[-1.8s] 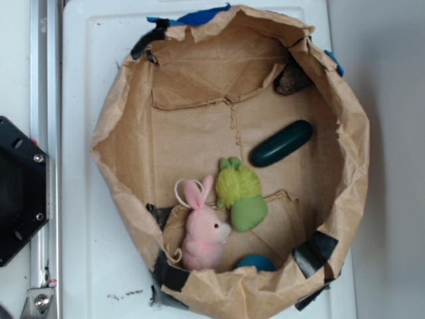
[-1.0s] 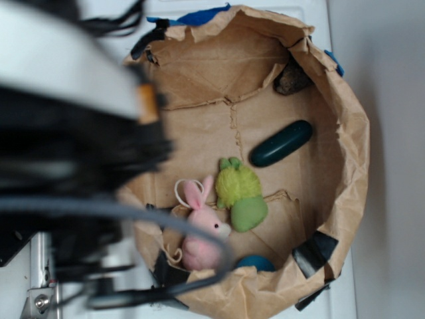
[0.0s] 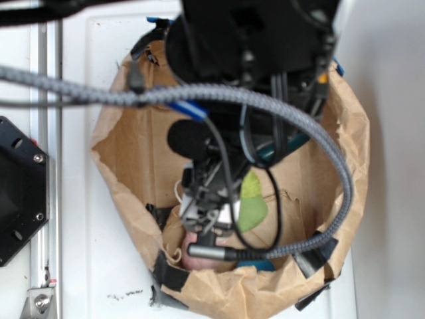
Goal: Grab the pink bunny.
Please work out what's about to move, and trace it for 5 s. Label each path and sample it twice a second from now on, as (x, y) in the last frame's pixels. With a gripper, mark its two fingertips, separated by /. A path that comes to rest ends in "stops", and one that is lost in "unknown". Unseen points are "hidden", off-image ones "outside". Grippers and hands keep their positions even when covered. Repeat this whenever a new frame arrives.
green plush turtle: (241, 195) (241, 195) (241, 195) (241, 195) (241, 195) (241, 195) (241, 195) (245, 197) (251, 202) (257, 206) (261, 208)
blue ball: (255, 270) (255, 270) (255, 270) (255, 270) (255, 270) (255, 270) (255, 270) (257, 268) (260, 264) (263, 261) (267, 259)
robot's right gripper: (234, 106)/(224, 194) (226, 113)/(205, 193) (211, 110)/(193, 172) (214, 120)/(186, 176) (215, 120)/(187, 176) (213, 148)/(184, 202) (216, 179)/(193, 236) (230, 184)/(212, 238) (229, 193)/(215, 229) (220, 206)/(210, 225) (212, 180)/(203, 193)

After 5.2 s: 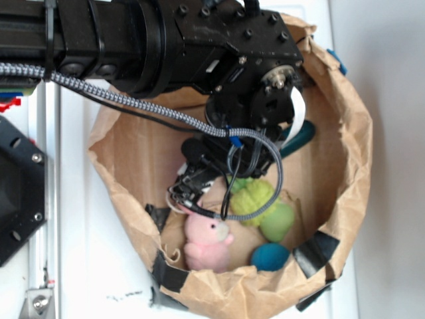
pink plush bunny: (206, 237) (206, 238) (201, 239) (202, 240) (203, 241) (205, 242) (197, 245) (181, 250) (187, 240) (207, 215) (211, 193)
green plush turtle: (261, 208) (262, 209) (263, 217) (263, 218) (264, 219) (264, 220) (262, 219) (258, 216) stops
robot's right gripper: (211, 171)/(202, 184) (219, 173)/(204, 192) (224, 180)/(185, 218) (219, 188)/(169, 226) (226, 201)/(180, 240) (232, 226)/(186, 259) (207, 245)/(169, 264) (176, 255)/(147, 271) (177, 226)/(156, 249) (188, 202)/(176, 231) (168, 188)/(165, 221)

